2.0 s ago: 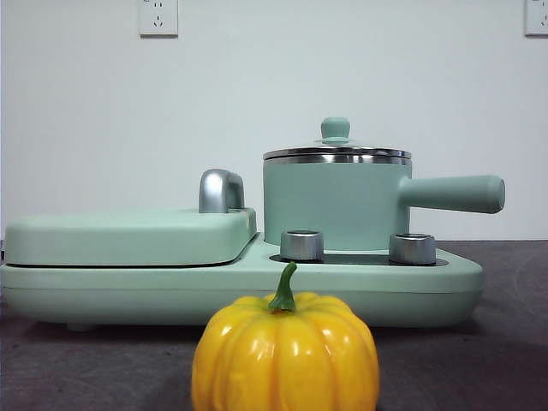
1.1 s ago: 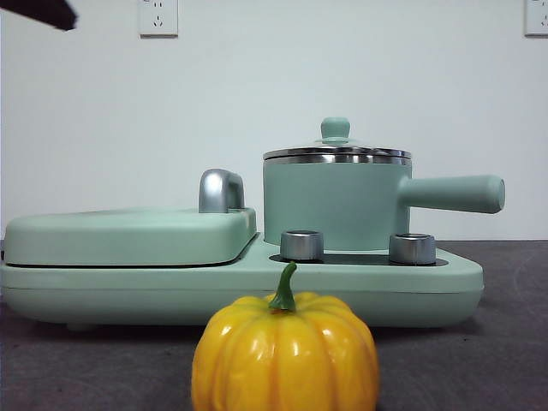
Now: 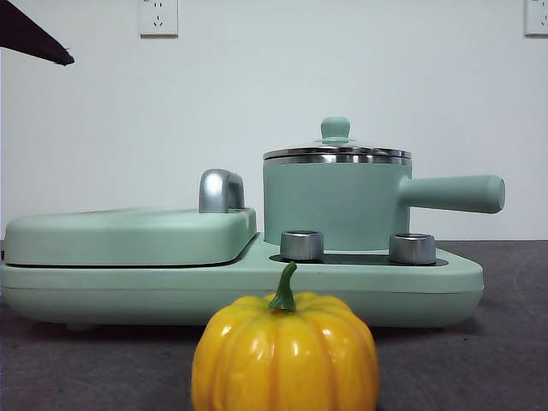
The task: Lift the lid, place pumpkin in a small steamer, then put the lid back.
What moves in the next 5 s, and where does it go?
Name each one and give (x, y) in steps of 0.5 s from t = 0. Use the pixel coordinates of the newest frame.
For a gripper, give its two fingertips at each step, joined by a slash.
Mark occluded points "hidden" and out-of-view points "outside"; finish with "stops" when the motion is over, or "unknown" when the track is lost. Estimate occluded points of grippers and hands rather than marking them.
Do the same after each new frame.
glass lid with green knob: (337, 144) (337, 144) (337, 144) (337, 144) (337, 144) (337, 144) (337, 144) (316, 125) (261, 97) (189, 101) (167, 104)
left gripper: (73, 62)/(124, 0) (110, 60)/(168, 1) (193, 86)/(248, 42) (272, 105)/(324, 71) (308, 130)/(361, 112) (314, 136)/(354, 126) (321, 137)/(350, 131) (304, 115)/(328, 110) (251, 81)/(274, 77) (181, 88)/(202, 85) (158, 91)/(180, 87)
right gripper: outside outside outside outside outside outside outside outside outside (278, 148)/(379, 192) (224, 356)/(344, 332)

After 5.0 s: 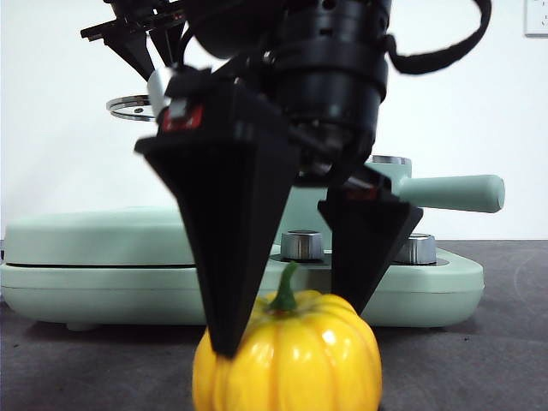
glass lid with green knob: (167, 104) (167, 104) (167, 104) (169, 104) (169, 104) (169, 104) (175, 103) (231, 95) (306, 103) (333, 127) (336, 138)
small yellow pumpkin: (287, 354) (282, 352) (282, 102) (332, 156) hidden hidden hidden hidden hidden hidden hidden
left gripper: (158, 91)/(180, 87) (158, 91)/(180, 87) (158, 91)/(180, 87) (160, 91)/(182, 87) (160, 91)/(182, 87) (160, 91)/(182, 87) (166, 90)/(188, 85) (218, 79)/(242, 75) (290, 85)/(317, 80) (318, 114)/(346, 108) (323, 127)/(350, 122)
right gripper: (224, 354)/(344, 330) (213, 404)/(329, 371) (235, 117)/(323, 120) (294, 163)/(359, 166) (295, 204)/(361, 202) (285, 197)/(364, 198) (321, 65)/(399, 84) outside outside outside outside

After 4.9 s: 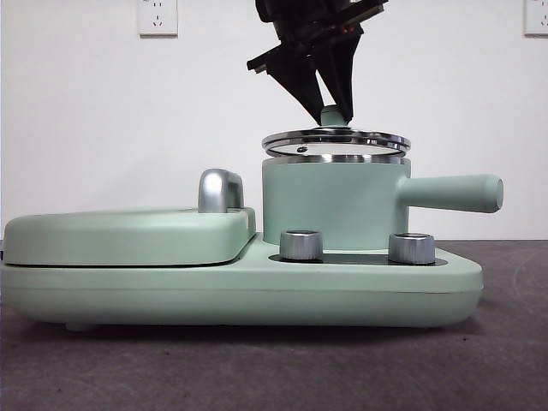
glass lid with green knob: (336, 137) (338, 141) (339, 142) (346, 140) (340, 142) stops
left gripper: (322, 125)/(349, 120) (325, 133)/(353, 128) (327, 133)/(354, 129) (335, 130)/(363, 125) (325, 106)/(372, 91) (314, 51)/(377, 22) outside outside outside outside outside

